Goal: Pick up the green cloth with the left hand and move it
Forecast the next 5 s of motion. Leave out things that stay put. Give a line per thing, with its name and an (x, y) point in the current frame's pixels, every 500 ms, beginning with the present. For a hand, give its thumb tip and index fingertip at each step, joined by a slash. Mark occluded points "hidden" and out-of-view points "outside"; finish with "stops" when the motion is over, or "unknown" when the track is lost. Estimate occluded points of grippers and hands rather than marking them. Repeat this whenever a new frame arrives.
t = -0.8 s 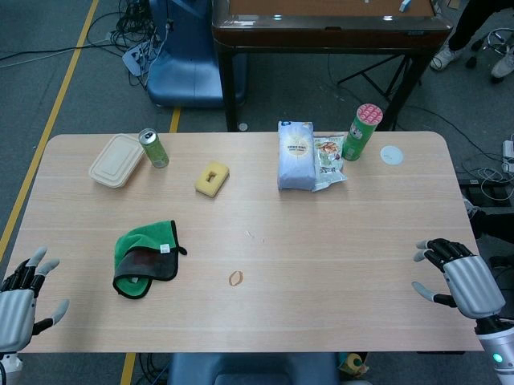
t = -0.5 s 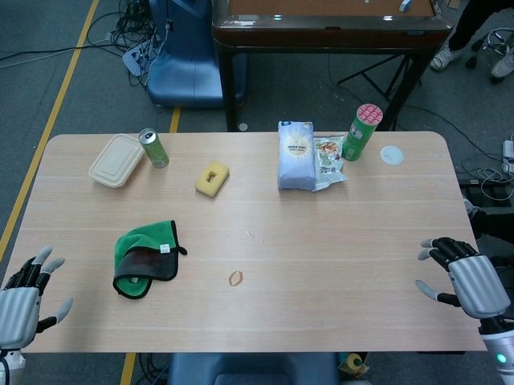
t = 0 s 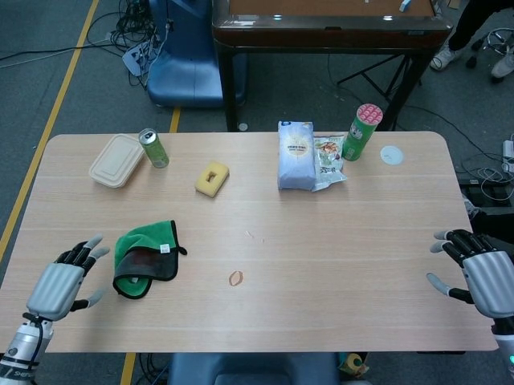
green and black cloth: (147, 258) (147, 258) (147, 258) (148, 258) (149, 264) (158, 264) (188, 274) (214, 284) (212, 284) (216, 286) (233, 299)
left robot hand: (104, 290)/(109, 249) (112, 284)/(125, 243) (121, 278)/(138, 238) (130, 274)/(145, 235) (137, 273)/(143, 250) (154, 272)/(155, 251) (187, 281)/(188, 259) (217, 290)/(222, 269) (215, 283)/(222, 265) (223, 287)/(231, 268) (243, 307)/(252, 287)
right robot hand: (427, 274)/(430, 250) (429, 276)/(433, 252) (431, 278)/(435, 254) (434, 278)/(438, 255) (434, 279)/(438, 256) (433, 280)/(438, 256) (435, 279)/(440, 256) stops

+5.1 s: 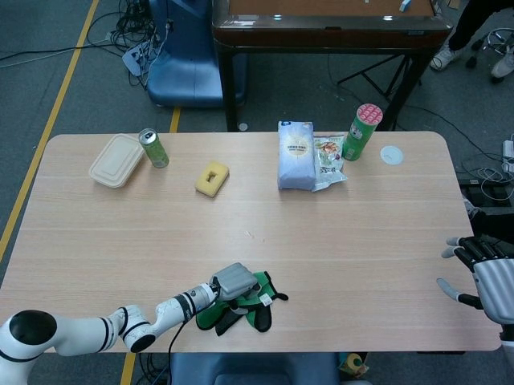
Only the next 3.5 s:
green and black cloth: (237, 302) (238, 296) (226, 272) (203, 245) (181, 223) (174, 224) stops
left robot hand: (247, 311)/(257, 291) (245, 297)/(255, 279) (230, 269)/(237, 254) (206, 241)/(210, 224) (188, 219)/(189, 196) (178, 224)/(182, 178) (138, 237)/(136, 189) (94, 261)/(84, 213)
right robot hand: (438, 279)/(443, 256) (439, 278)/(444, 256) (435, 278)/(440, 254) (434, 278)/(438, 255) (434, 278)/(438, 256) (434, 279)/(438, 256) (428, 278)/(432, 254) (419, 278)/(420, 253)

